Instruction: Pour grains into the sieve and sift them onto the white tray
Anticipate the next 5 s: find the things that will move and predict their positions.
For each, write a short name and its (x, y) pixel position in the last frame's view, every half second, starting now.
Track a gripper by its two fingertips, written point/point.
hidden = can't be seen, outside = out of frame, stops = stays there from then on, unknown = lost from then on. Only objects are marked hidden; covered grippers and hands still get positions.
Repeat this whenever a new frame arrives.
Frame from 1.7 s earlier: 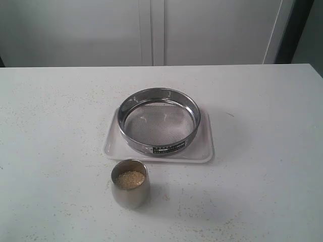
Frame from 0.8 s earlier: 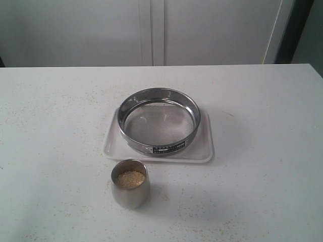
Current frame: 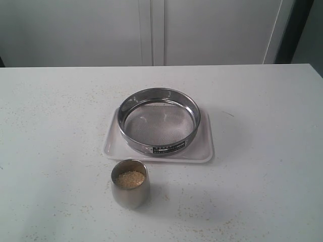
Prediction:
robot's left gripper: outside outside outside outside (25, 161)/(27, 161) (71, 178)/(72, 180) (90, 192)/(91, 194) (95, 181)/(107, 211) (103, 176)/(117, 216) (110, 160)/(125, 198) (120, 169)/(136, 206)

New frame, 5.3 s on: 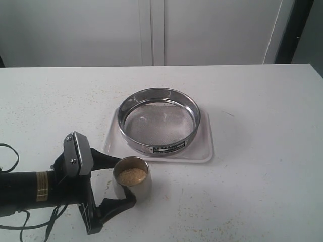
small steel cup: (132, 179) (133, 179) (133, 178) (133, 174) (133, 174) (133, 174) (133, 174) (132, 172) (129, 157) (114, 140) (98, 124)
yellow and white grains: (132, 177) (132, 176) (132, 175) (132, 171) (132, 171) (132, 171) (132, 171) (131, 169) (128, 154) (113, 138) (97, 122)
robot's left gripper: (124, 163)/(140, 199) (145, 152)/(161, 189) (141, 162)/(158, 196) (143, 160)/(158, 189) (143, 161)/(158, 190) (143, 161)/(158, 190) (143, 161)/(158, 190) (143, 161)/(159, 189) (141, 148)/(159, 173) (120, 143)/(142, 166) (100, 120)/(126, 139)

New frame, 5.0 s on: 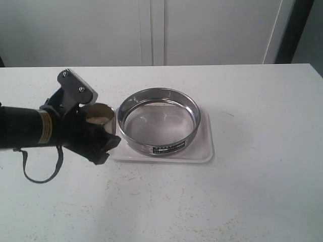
small steel cup: (98, 124) (109, 103) (119, 82) (127, 74) (129, 78) (128, 81) (132, 89) (134, 92) (135, 86) (135, 88) (135, 91)
yellow and white grains: (97, 122) (108, 101) (119, 80) (128, 71) (133, 75) (133, 78) hidden hidden hidden hidden (154, 130)
robot's left gripper: (100, 120)/(126, 139) (112, 87)/(138, 104) (118, 78)/(142, 98) (125, 69)/(148, 88) (132, 66)/(151, 92) (127, 61)/(144, 90) (139, 70)/(144, 103) (139, 78)/(138, 110) (142, 70)/(140, 102) (145, 84)/(139, 114) (146, 79)/(137, 109)

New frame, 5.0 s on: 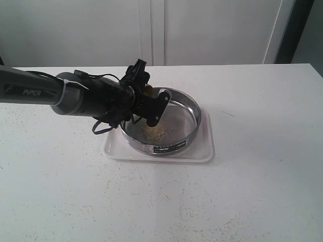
small steel cup: (135, 91) (139, 91) (135, 89) (127, 87) (123, 86) (126, 87) (133, 84) (143, 79) (146, 81) (144, 82) (142, 83)
robot's left gripper: (146, 79)/(137, 109) (152, 78)/(139, 107) (148, 76)/(133, 103) (138, 70)/(123, 98) (134, 68)/(116, 95) (142, 73)/(120, 96) (152, 69)/(128, 90) (168, 68)/(141, 88) (166, 63)/(140, 86) (166, 63)/(142, 88) (155, 60)/(140, 91)

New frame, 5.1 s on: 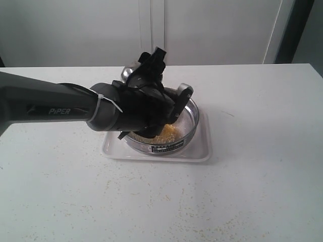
small steel cup: (142, 84) (131, 82) (110, 76) (90, 74) (70, 78) (54, 84) (55, 85) (63, 93) (72, 103) (76, 104) (76, 104)
robot's left gripper: (152, 62)/(140, 94) (131, 62)/(139, 96) (106, 61)/(132, 86) (80, 65)/(111, 83) (65, 72)/(97, 82) (50, 82)/(81, 84) (52, 79)/(82, 82) (60, 94)/(88, 94) (71, 100)/(97, 102) (73, 101)/(98, 103) (72, 100)/(99, 103)

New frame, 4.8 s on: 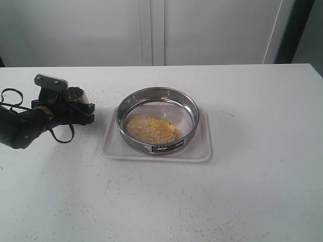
robot's left gripper: (73, 101)/(98, 103) (69, 99)/(101, 103) (54, 76)/(89, 77) (36, 76)/(49, 74) outside outside outside outside stops

